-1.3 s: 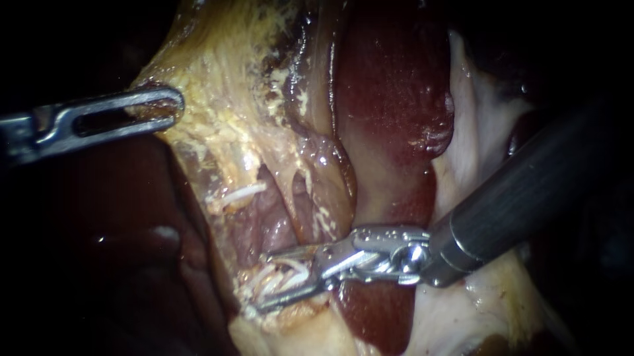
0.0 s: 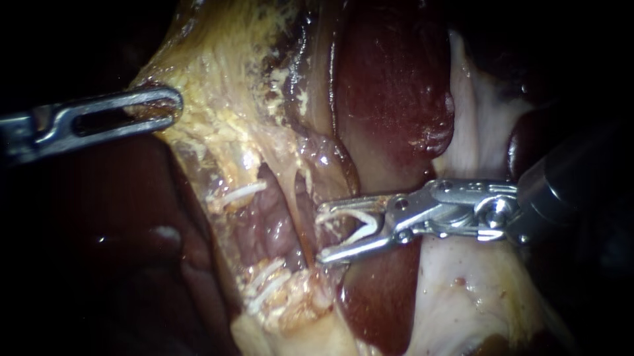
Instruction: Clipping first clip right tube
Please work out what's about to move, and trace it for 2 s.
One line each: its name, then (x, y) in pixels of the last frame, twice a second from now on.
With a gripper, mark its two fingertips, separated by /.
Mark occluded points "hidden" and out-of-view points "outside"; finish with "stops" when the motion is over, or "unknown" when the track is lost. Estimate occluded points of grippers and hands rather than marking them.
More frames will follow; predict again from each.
white surgical clip: (355, 227) (335, 245) (319, 262) (312, 276) (303, 282)
thin pinkish tube: (300, 218) (298, 219) (295, 220) (289, 222) (287, 223)
right gripper: (319, 209)/(319, 258) (300, 228)/(303, 277) (283, 246)/(289, 295) (274, 259)/(283, 312) (269, 265)/(273, 317)

